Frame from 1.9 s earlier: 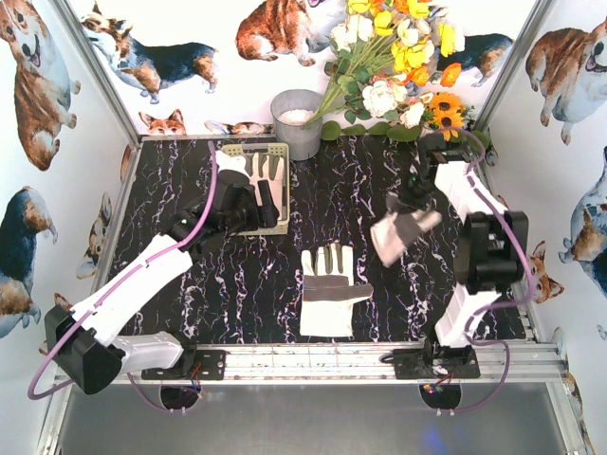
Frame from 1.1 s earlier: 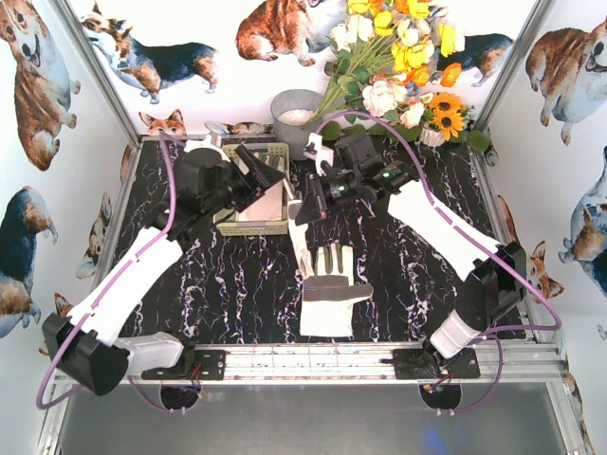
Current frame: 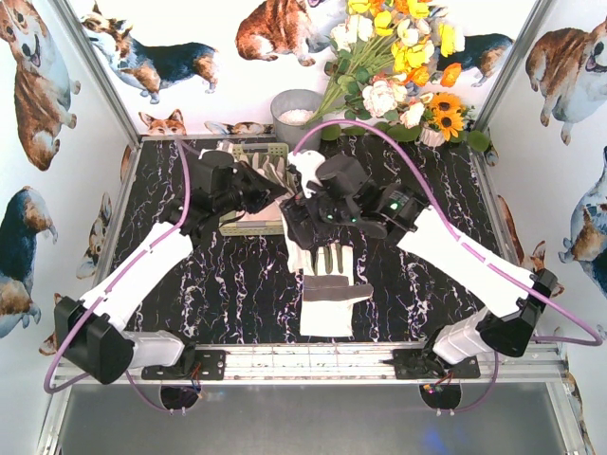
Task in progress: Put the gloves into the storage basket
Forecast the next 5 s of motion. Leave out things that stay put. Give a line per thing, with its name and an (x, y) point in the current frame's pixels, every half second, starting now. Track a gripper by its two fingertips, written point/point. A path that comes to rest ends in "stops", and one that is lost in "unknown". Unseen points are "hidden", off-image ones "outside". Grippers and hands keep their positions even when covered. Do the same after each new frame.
white and grey work glove: (290, 216) (306, 219) (321, 221) (324, 244) (319, 281) (329, 287) stops
robot's left gripper: (287, 190)/(287, 190) (282, 188)/(282, 188) (272, 192)/(281, 180) (254, 211)/(274, 196) (268, 251)/(286, 244) (296, 270)/(303, 268) (312, 259)/(314, 258) (313, 253)/(315, 252) (314, 249)/(316, 248) (318, 250)/(319, 250) (317, 253)/(321, 253)
robot's right gripper: (290, 235)/(315, 213) (273, 231)/(297, 215) (292, 222)/(292, 222) (319, 247)/(319, 248) (333, 287)/(333, 287) (347, 294)/(347, 294) stops

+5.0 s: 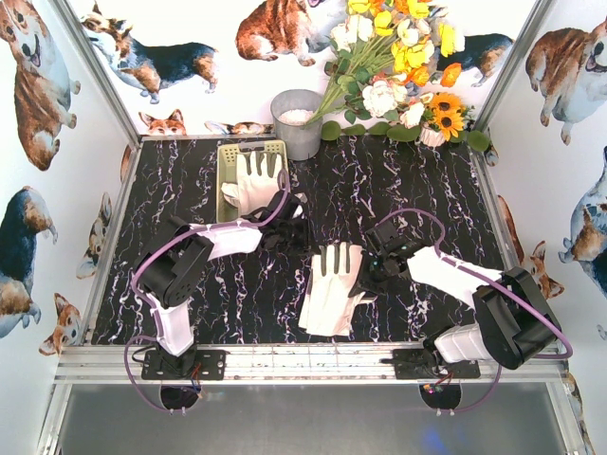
robot's left gripper: (317, 253)/(321, 253) (322, 253)/(322, 253) (322, 240)/(322, 240) (322, 243)/(322, 243) (320, 247)/(320, 247) (314, 247)/(322, 247) (324, 266)/(326, 266) (322, 272)/(324, 272) (318, 263)/(328, 264) (305, 279)/(316, 279) (310, 283)/(313, 283)
robot's right gripper: (351, 296)/(351, 296) (352, 293)/(353, 293) (349, 286)/(349, 286) (350, 292)/(351, 292) (350, 296)/(350, 296) (348, 297)/(348, 297) (349, 296)/(349, 296) (356, 270)/(380, 274) (362, 277)/(381, 290) (361, 285)/(380, 298) (353, 282)/(365, 294)

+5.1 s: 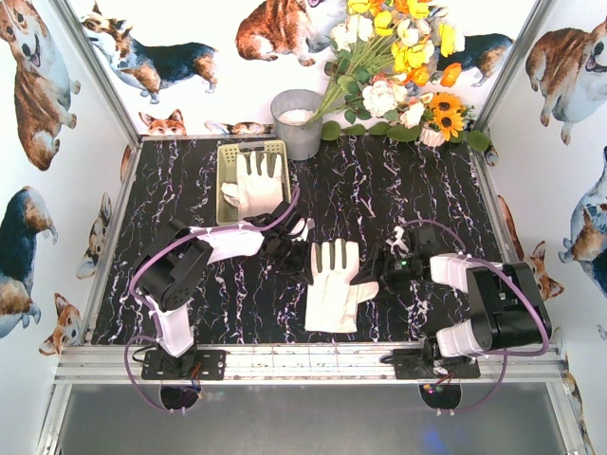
white and grey work glove: (335, 286) (334, 286) (336, 285) (352, 271) (352, 249) (342, 237) (342, 231) (340, 230) (339, 232) (322, 218) (320, 189)
white and grey work glove: (335, 287) (334, 287) (336, 286) (349, 274) (350, 252) (339, 239) (339, 231) (336, 230) (334, 230) (317, 219) (316, 191)
robot's left gripper: (310, 283)/(313, 283) (310, 284)/(312, 284) (302, 278)/(315, 278) (281, 239)/(306, 238) (288, 224)/(311, 222) (334, 220)/(359, 233) (345, 225)/(368, 245) (344, 234)/(351, 241) (344, 234)/(344, 235) (329, 222)/(329, 222) (312, 169)/(312, 168)
robot's right gripper: (351, 283)/(363, 295) (345, 290)/(350, 295) (350, 293)/(351, 293) (357, 272)/(357, 272) (360, 248)/(361, 248) (350, 231)/(351, 232) (345, 222)/(345, 223) (346, 225)/(346, 226) (342, 215)/(352, 226) (367, 178)/(387, 204) (357, 173)/(364, 200)

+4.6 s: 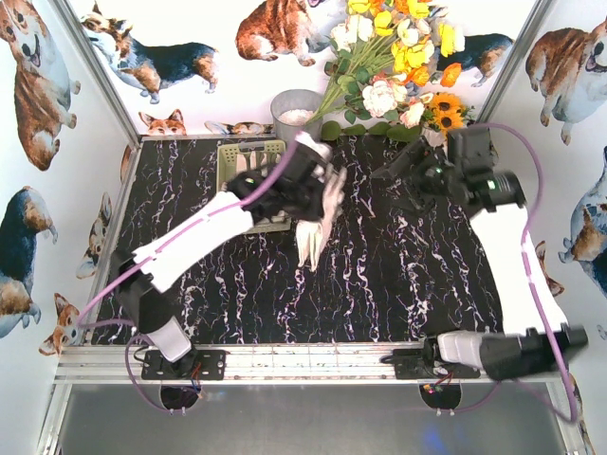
white and grey work glove: (320, 216) (320, 186) (320, 155) (320, 170) (322, 193) (311, 195) (287, 189) (263, 182) (256, 184) stops
white and grey work glove: (315, 217) (317, 188) (318, 159) (319, 173) (322, 196) (311, 197) (287, 191) (262, 185) (255, 186) stops
robot's left gripper: (324, 216)/(325, 216) (313, 161)/(314, 161) (320, 130)/(320, 130) (311, 161)/(315, 152) (300, 179)/(307, 167) (307, 187)/(312, 179) (276, 189)/(281, 185) (248, 180)/(254, 178) (245, 178)/(251, 177) (241, 187)/(248, 186) (242, 188)/(248, 188)
robot's right gripper: (371, 176)/(389, 202) (354, 168)/(360, 195) (334, 145)/(329, 173) (325, 162)/(325, 162) (323, 192)/(323, 193) (326, 198)/(326, 199) (293, 199)/(294, 199) (265, 183)/(266, 183) (263, 183)/(264, 182) (262, 190)/(263, 190) (262, 193)/(265, 193)

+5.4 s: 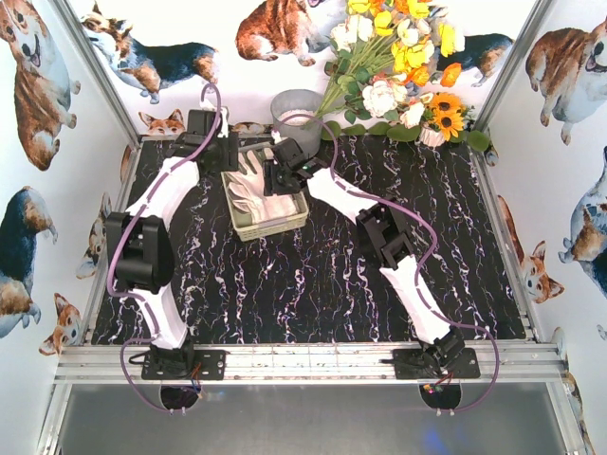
robot's left gripper: (220, 164)/(236, 164) (233, 171)/(248, 169) (239, 179)/(254, 175) (242, 179)/(255, 176) (247, 179)/(251, 179) (248, 175)/(250, 175) (250, 174)/(257, 174) (238, 166)/(254, 168) (199, 145)/(232, 145) (166, 211)/(197, 201) (174, 227)/(205, 224)
robot's right gripper: (266, 192)/(279, 191) (267, 176)/(289, 174) (275, 161)/(299, 159) (298, 166)/(321, 164) (308, 176)/(332, 176) (309, 178)/(332, 178) (310, 179)/(333, 179) (310, 178)/(333, 179) (331, 174)/(363, 171) (407, 212)/(442, 214) (403, 243)/(435, 244)

